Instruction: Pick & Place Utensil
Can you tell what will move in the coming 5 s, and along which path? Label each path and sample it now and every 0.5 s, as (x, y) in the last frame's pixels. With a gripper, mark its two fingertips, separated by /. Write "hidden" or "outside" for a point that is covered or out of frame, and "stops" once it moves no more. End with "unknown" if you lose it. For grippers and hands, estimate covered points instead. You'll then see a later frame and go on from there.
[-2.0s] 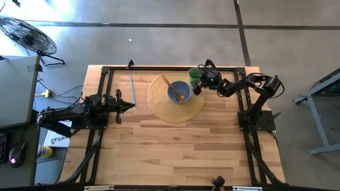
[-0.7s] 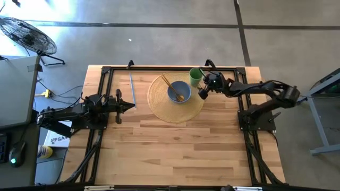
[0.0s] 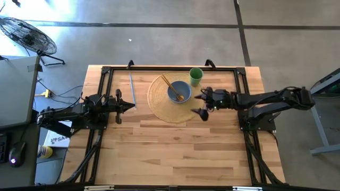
robot's left gripper: (135, 106)/(135, 106) (135, 105)/(135, 105) (135, 102)/(135, 102) (135, 99)/(135, 100) (136, 95)/(139, 99) (137, 92)/(142, 94) (133, 90)/(139, 91) (130, 86)/(136, 87) (129, 89)/(135, 89) (131, 91)/(135, 91) (135, 93)/(135, 93)

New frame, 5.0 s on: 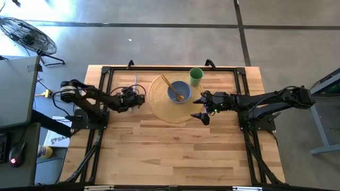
light blue straw: (133, 93) (139, 95) (142, 98) (146, 103) (151, 107) (155, 109) (158, 110) (158, 111) (158, 112) (171, 102) (192, 84)
robot's left gripper: (135, 93)/(135, 93) (141, 96)/(141, 96) (143, 98)/(143, 98) (146, 104)/(146, 104) (151, 108)/(151, 109) (155, 113)/(155, 113) (155, 113)/(155, 113) (155, 113)/(155, 113) (155, 114)/(155, 115) (156, 115)/(156, 118) (150, 114)/(150, 122)
robot's right gripper: (190, 115)/(192, 103) (190, 115)/(192, 103) (186, 107)/(189, 95) (182, 105)/(184, 92) (178, 104)/(181, 93) (166, 111)/(168, 99) (156, 113)/(159, 102) (157, 112)/(158, 106) (158, 110)/(158, 109) (158, 109)/(158, 109) (185, 79)/(185, 79)

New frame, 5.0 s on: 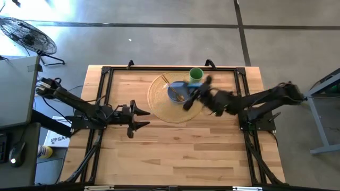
light blue straw: (191, 85) (201, 71) (199, 73) (198, 77) stops
robot's left gripper: (150, 114)/(150, 122) (150, 114)/(150, 123) (150, 115)/(150, 123) (149, 113)/(149, 122) (147, 113)/(147, 121) (147, 114)/(147, 122) (147, 116)/(147, 124) (139, 114)/(138, 123) (133, 116)/(131, 124) stops
robot's right gripper: (181, 83)/(181, 83) (201, 65)/(201, 65) (198, 68)/(199, 67) (197, 64)/(204, 61) (210, 61)/(217, 56) (205, 98)/(207, 90) (207, 112)/(207, 104) (215, 119)/(212, 110) (216, 122)/(213, 114) (219, 125)/(216, 116) (224, 123)/(220, 115)

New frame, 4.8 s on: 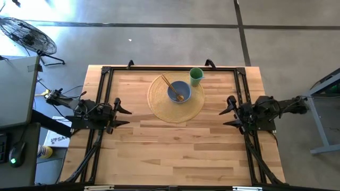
robot's left gripper: (131, 114)/(129, 122) (131, 114)/(129, 122) (131, 114)/(129, 122) (131, 114)/(129, 122) (132, 114)/(130, 122) (133, 119)/(130, 127) (131, 122)/(128, 130) (132, 120)/(128, 129) (133, 119)/(131, 127) (133, 119)/(131, 127) (135, 110)/(134, 118)
robot's right gripper: (223, 124)/(219, 115) (223, 121)/(220, 113) (217, 120)/(215, 112) stops

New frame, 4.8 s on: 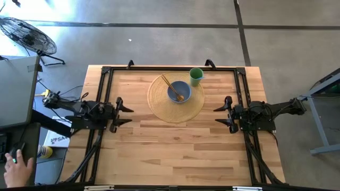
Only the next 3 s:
robot's left gripper: (134, 113)/(133, 121) (134, 108)/(134, 116) (135, 106)/(134, 113) stops

